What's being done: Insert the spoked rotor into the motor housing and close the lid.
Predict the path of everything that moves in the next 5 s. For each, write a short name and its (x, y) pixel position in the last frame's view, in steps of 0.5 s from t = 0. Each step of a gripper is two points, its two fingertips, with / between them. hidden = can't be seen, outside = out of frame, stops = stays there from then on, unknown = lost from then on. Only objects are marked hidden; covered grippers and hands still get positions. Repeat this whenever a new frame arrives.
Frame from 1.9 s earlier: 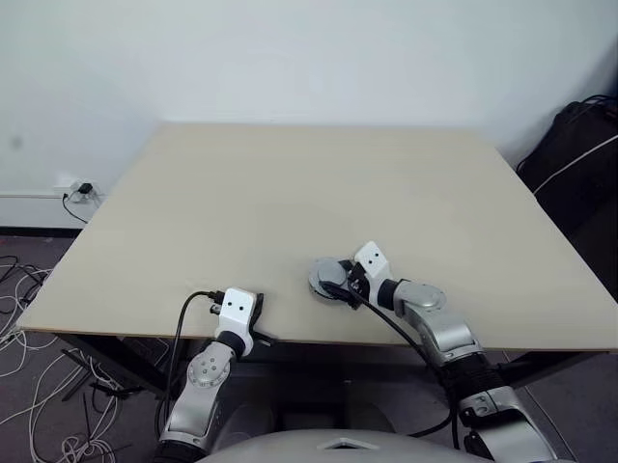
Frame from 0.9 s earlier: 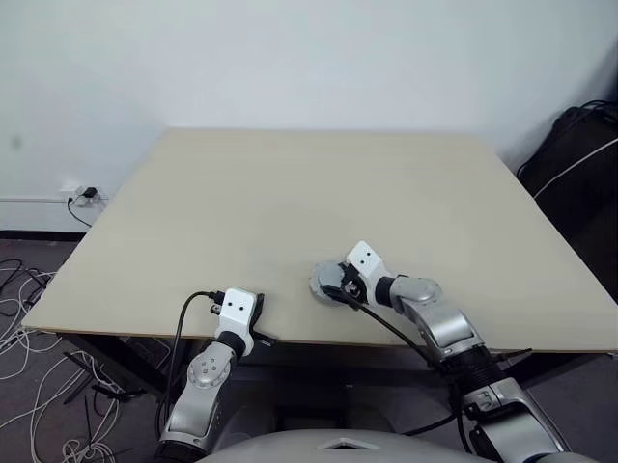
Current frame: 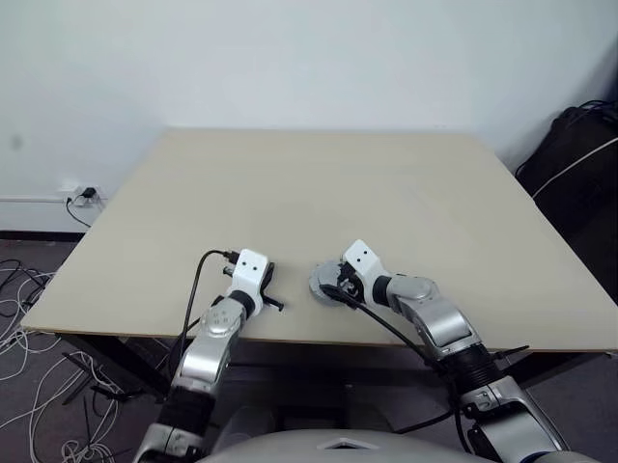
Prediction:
left gripper: (245, 260)/(272, 263) (311, 260)/(318, 263) (314, 265)/(320, 267) (317, 267)/(323, 270) (320, 269)/(325, 273) (321, 271)/(326, 276) (321, 272)/(327, 276) (319, 272)/(325, 276) (315, 271)/(320, 275) (311, 270)/(316, 274) (299, 265)/(307, 268)
right gripper: (320, 287)/(341, 263) (317, 287)/(339, 264) (317, 287)/(340, 264) (318, 288)/(342, 265) (324, 291)/(352, 268) (343, 290)/(371, 274) (346, 280)/(367, 287) (336, 284)/(345, 295) (333, 289)/(340, 299) (330, 293)/(336, 303) (328, 295)/(333, 305)

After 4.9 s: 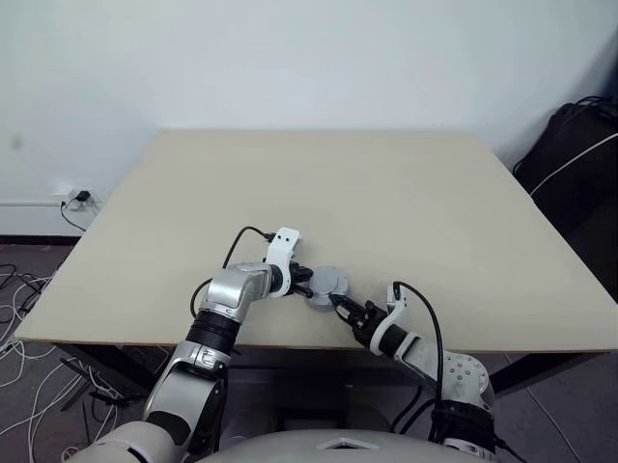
gray round lid: (326, 282) (322, 280) (321, 278) (311, 256) (310, 253) (298, 272) (288, 285) (286, 287) (275, 276) (255, 236) (254, 233)
gray motor housing: (326, 288) (322, 286) (322, 285) (312, 262) (311, 258) (298, 277) (288, 290) (286, 292) (275, 281) (256, 240) (255, 237)
left gripper: (309, 270)/(314, 274) (259, 244)/(280, 244) (260, 272)/(272, 268) (279, 284)/(284, 273) (284, 294)/(289, 281) (283, 292)/(287, 275) (283, 291)/(287, 272) (281, 292)/(284, 275) (271, 282)/(273, 265) (251, 242)/(253, 228) (250, 238)/(252, 223)
right gripper: (328, 295)/(333, 306) (327, 292)/(331, 304) (327, 290)/(331, 302) (319, 271)/(323, 284) (318, 266)/(322, 280) (306, 286)/(313, 299) (299, 297)/(309, 310) (304, 287)/(316, 303) (308, 291)/(334, 288) (321, 289)/(352, 271) (322, 287)/(357, 270)

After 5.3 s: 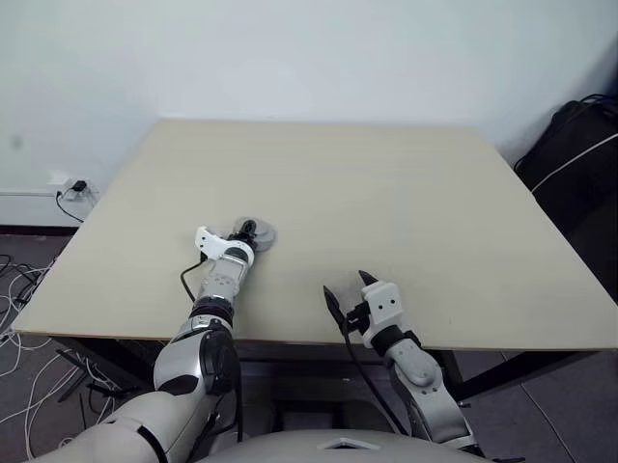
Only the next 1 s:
gray round lid: (254, 231) (248, 239) (241, 250)
gray motor housing: (254, 234) (248, 243) (242, 255)
left gripper: (249, 236)/(251, 221) (243, 237)/(250, 223) (221, 281)/(249, 271)

